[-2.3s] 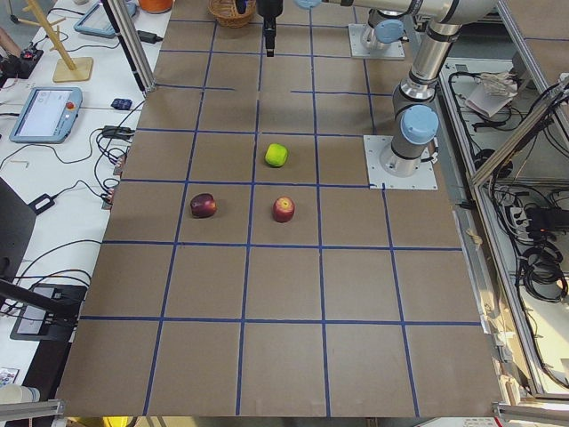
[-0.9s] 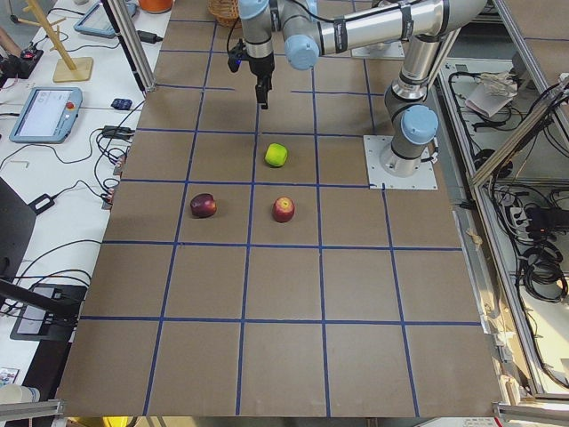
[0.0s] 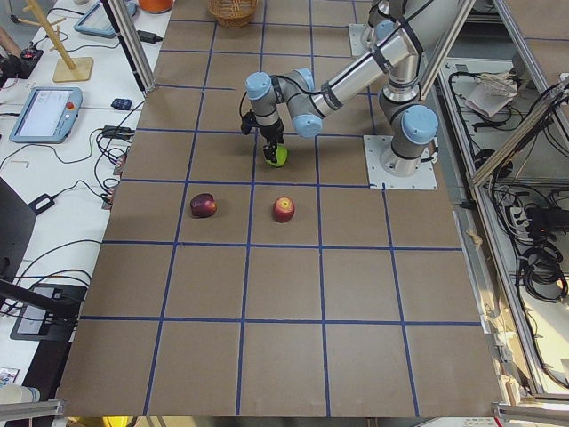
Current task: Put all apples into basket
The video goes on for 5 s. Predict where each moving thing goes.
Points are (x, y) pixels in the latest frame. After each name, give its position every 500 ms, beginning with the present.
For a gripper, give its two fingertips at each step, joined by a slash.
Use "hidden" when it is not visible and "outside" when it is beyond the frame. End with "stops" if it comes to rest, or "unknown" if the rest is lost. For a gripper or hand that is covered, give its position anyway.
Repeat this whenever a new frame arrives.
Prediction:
green apple: (276, 155) (268, 132) (259, 108) (255, 93) (256, 87) (258, 83) (258, 83) (258, 83) (258, 83) (258, 83) (250, 55)
red-yellow apple: (284, 209) (284, 209) (284, 209) (284, 209) (284, 209) (284, 209) (284, 209) (284, 209) (284, 209) (284, 209) (271, 179)
robot's left gripper: (275, 162)/(281, 144) (274, 165)/(279, 150) (257, 133)/(257, 118) (260, 95)/(258, 81) (263, 93)/(259, 79) (248, 87)/(242, 70) (235, 124)/(233, 105) (246, 174)/(251, 153) (274, 211)/(278, 189) (286, 221)/(289, 200) (280, 215)/(281, 198)
robot's right gripper: outside outside outside outside outside outside (247, 23)/(248, 13) (250, 68)/(248, 56) (256, 83)/(253, 72) (258, 88)/(255, 78) (254, 88)/(252, 79)

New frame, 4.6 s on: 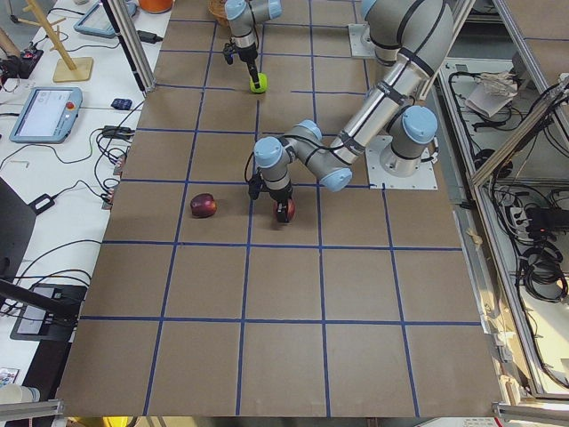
green apple: (258, 83) (249, 51) (240, 18) (235, 0) hidden hidden hidden hidden hidden hidden hidden
red-yellow apple: (284, 209) (269, 174) (254, 139) (250, 106) (257, 83) stops
robot's left gripper: (286, 221)/(289, 201) (277, 211)/(278, 194) (255, 161)/(254, 145) (256, 108)/(250, 96) (265, 90)/(259, 79) (262, 86)/(255, 71) (240, 82)/(235, 66) (214, 128)/(214, 109) (205, 184)/(207, 163) (205, 207)/(206, 186) (203, 215)/(205, 195)
robot's right gripper: (258, 89)/(255, 78) (253, 86)/(250, 77) (235, 37)/(236, 28) outside outside outside outside (231, 15)/(231, 5) (242, 49)/(244, 38) (253, 73)/(256, 62) (256, 90)/(260, 78)

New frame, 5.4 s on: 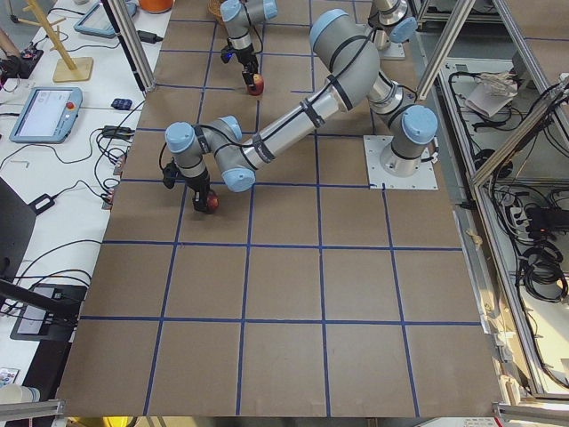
red-yellow apple: (255, 85) (246, 48) (236, 12) (234, 2) (234, 2) (234, 2) (234, 2) hidden hidden hidden hidden
dark red apple: (205, 202) (222, 155) (238, 108) (248, 92) (255, 89) (260, 86) stops
robot's left gripper: (207, 210)/(209, 194) (220, 170)/(222, 155) (241, 116)/(240, 103) (257, 90)/(256, 78) (263, 91)/(262, 79) (267, 77)/(265, 61) (280, 68)/(281, 50) (285, 67)/(285, 49) (278, 68)/(278, 49) stops
robot's right gripper: (255, 91)/(258, 82) (239, 58)/(245, 49) (232, 14)/(236, 4) outside (236, 1)/outside outside (238, 2)/outside (240, 36)/(240, 27) (250, 74)/(248, 64) (261, 90)/(259, 80) (265, 94)/(262, 83)

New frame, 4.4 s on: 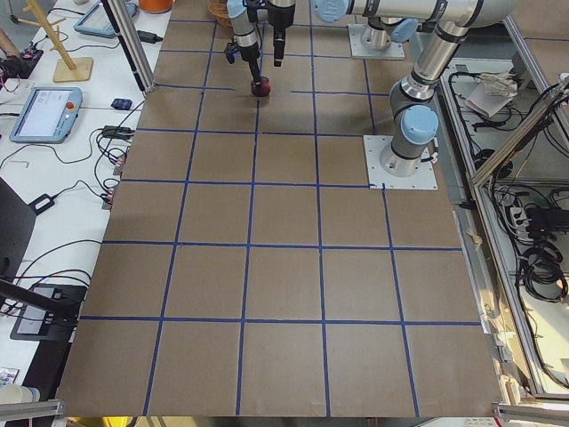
dark red apple: (260, 86) (259, 86) (256, 77) (247, 48) (238, 19) (234, 4) stops
robot's right gripper: (260, 89)/(257, 78) (265, 94)/(263, 83) (256, 87)/(254, 77) (232, 38)/(236, 29) (232, 4)/outside (233, 7)/outside (235, 13)/(237, 3) (240, 2)/outside outside outside outside

